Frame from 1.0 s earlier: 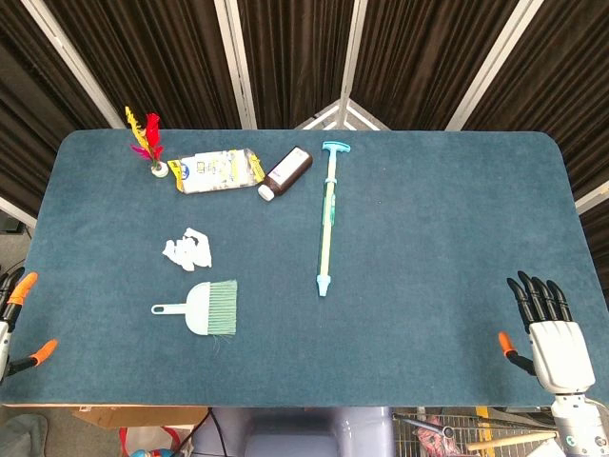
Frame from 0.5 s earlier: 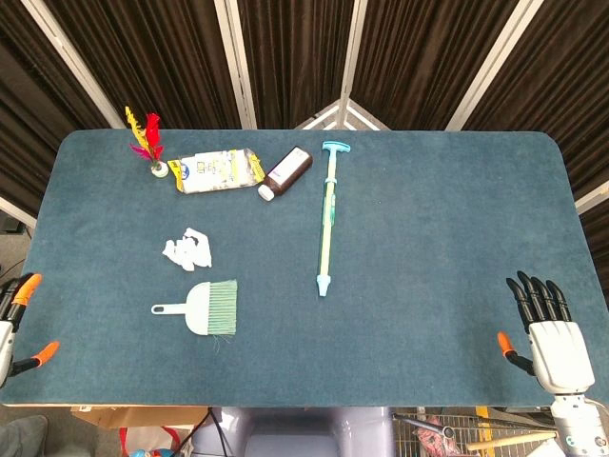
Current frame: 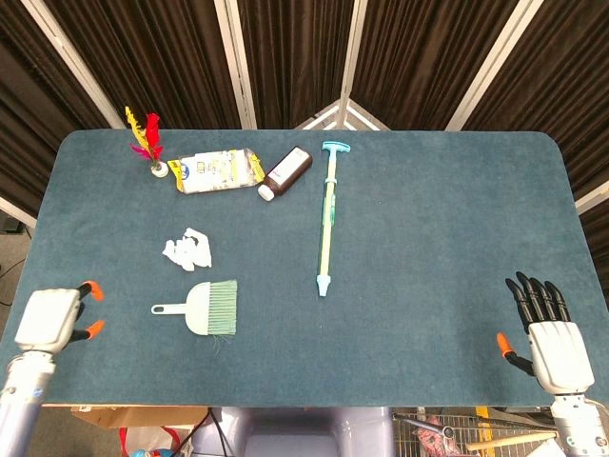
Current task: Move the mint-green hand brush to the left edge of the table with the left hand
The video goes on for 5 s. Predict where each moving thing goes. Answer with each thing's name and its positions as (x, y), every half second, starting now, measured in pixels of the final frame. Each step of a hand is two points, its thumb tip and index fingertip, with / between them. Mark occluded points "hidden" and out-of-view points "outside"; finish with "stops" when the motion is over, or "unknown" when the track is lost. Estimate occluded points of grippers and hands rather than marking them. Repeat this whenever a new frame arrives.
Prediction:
mint-green hand brush: (203, 308) (203, 308) (204, 307) (205, 307) (210, 292) (212, 264) (154, 253) (95, 230) (146, 242) (103, 250) (47, 239)
crumpled white tissue: (188, 249) (188, 249) (188, 249) (188, 249) (188, 249) (188, 249) (159, 246) (120, 241) (111, 240) (106, 239) (91, 239)
left robot hand: (102, 323)/(100, 298) (153, 316)/(155, 297) (167, 316)/(169, 298) (172, 314)/(173, 301) (176, 294)/(177, 282) (178, 264)/(181, 252) (119, 257)/(120, 245) (57, 243)/(54, 229) (110, 250)/(109, 236) (65, 259)/(63, 246) outside

